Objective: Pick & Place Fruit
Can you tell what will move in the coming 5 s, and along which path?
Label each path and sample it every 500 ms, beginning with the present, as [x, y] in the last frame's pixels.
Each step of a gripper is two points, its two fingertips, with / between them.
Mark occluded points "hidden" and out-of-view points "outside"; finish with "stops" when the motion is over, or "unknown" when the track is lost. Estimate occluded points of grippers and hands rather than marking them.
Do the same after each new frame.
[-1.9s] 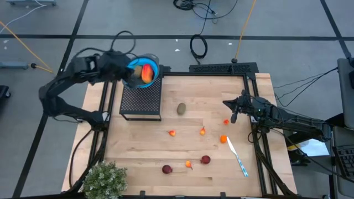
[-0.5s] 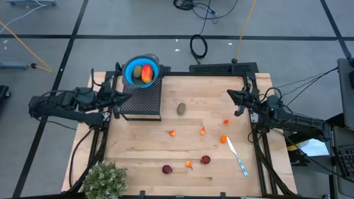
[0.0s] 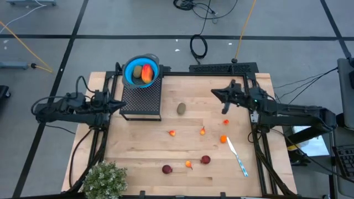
brown kiwi: [181, 109] [181, 109] [181, 109] [181, 109] [181, 109] [181, 109] [180, 109] [179, 109] [178, 109] [176, 103] [174, 92]
robot's right gripper: [210, 90]/[210, 90] [189, 97]/[189, 97] [178, 108]/[178, 102] [180, 115]/[178, 105] [185, 112]/[181, 102] [185, 111]/[181, 102] [185, 112]/[181, 103] [183, 112]/[179, 104] [182, 112]/[179, 106] [178, 107]/[176, 99] [174, 93]/[175, 85]

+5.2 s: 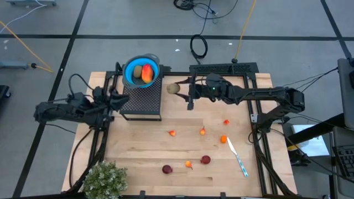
brown kiwi: [173, 88] [173, 88] [173, 88] [174, 87] [174, 87] [175, 87] [170, 80] [162, 79] [141, 99] [122, 119] [118, 124]
robot's left gripper: [131, 97]/[131, 99] [144, 91]/[144, 99] [161, 87]/[165, 96] [170, 84]/[175, 92] [173, 82]/[178, 90] [174, 83]/[177, 89] [170, 78]/[173, 84] [160, 73]/[161, 78] [143, 97]/[135, 104] [123, 115]/[113, 122] [120, 120]/[109, 127]
robot's right gripper: [174, 92]/[175, 83] [173, 93]/[174, 84] [174, 90]/[176, 82] [175, 90]/[177, 83] [175, 90]/[177, 83] [175, 91]/[177, 83] [182, 88]/[186, 77] [192, 97]/[194, 89] [188, 103]/[188, 102] [185, 107]/[185, 107] [185, 107]/[185, 107]

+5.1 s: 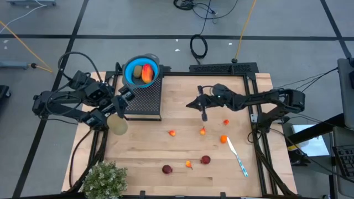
brown kiwi: [117, 124] [117, 124] [124, 120] [152, 103] [158, 89] [158, 87] [156, 88] [147, 77] [139, 69] [138, 74] [138, 78]
robot's left gripper: [120, 120]/[109, 127] [120, 119]/[109, 127] [120, 118]/[110, 126] [156, 97]/[151, 103] [159, 85]/[159, 86] [158, 83]/[159, 82] [157, 86]/[159, 92] [145, 72]/[150, 78] [133, 62]/[139, 67] [139, 61]/[145, 66] [139, 61]/[144, 66]
robot's right gripper: [186, 106]/[186, 106] [200, 99]/[200, 99] [212, 98]/[212, 98] stops

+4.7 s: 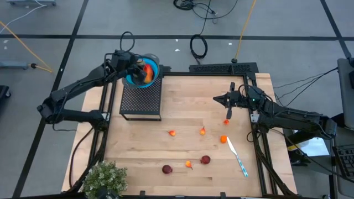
robot's left gripper: [139, 61]/[144, 65] [138, 62]/[143, 66] [137, 61]/[145, 67] [137, 61]/[141, 67] [137, 78]/[137, 82] [140, 90]/[140, 90] [139, 95]/[139, 96] [135, 99]/[135, 100] stops
robot's right gripper: [213, 98]/[213, 98] [213, 98]/[213, 98] [213, 98]/[213, 98] [213, 98]/[213, 98] [213, 98]/[213, 98] [212, 101]/[212, 101] [213, 112]/[213, 112] [226, 120]/[226, 120] [233, 123]/[233, 122] [233, 126]/[234, 120] [229, 123]/[232, 117]

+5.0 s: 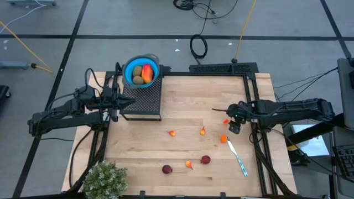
small red strawberry: [226, 122] [226, 122] [225, 122] [221, 121] [217, 121] [210, 118] [199, 108] [193, 103] stops
robot's left gripper: [136, 100]/[136, 101] [136, 100]/[136, 101] [136, 100]/[136, 101] [136, 100]/[136, 101] [136, 100]/[136, 101] [136, 100]/[136, 101] [138, 99]/[138, 100] [151, 99]/[149, 107] [171, 98]/[170, 107] [186, 100]/[186, 109] [191, 102]/[191, 112]
robot's right gripper: [229, 123]/[232, 117] [227, 123]/[230, 117] [225, 123]/[228, 119] [225, 123]/[227, 120] [224, 122]/[226, 120] [209, 119]/[209, 117] [198, 108]/[198, 106] [192, 104]/[192, 102] stops

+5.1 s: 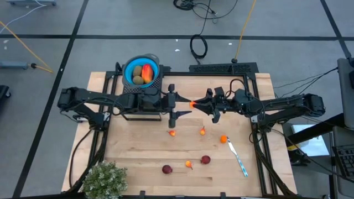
small red strawberry: [192, 104] [192, 104] [193, 103] [193, 103] [193, 103] [191, 102] [178, 96] [161, 84] [144, 70] [127, 57] [123, 57]
robot's left gripper: [191, 102]/[192, 111] [193, 102]/[193, 111] [193, 101]/[193, 110] [193, 102]/[193, 108] [193, 103]/[193, 108] [192, 105]/[192, 110] [180, 97]/[181, 101] [158, 79]/[160, 82] [138, 63]/[141, 66] [126, 57]/[129, 58] [121, 57]/[124, 57]

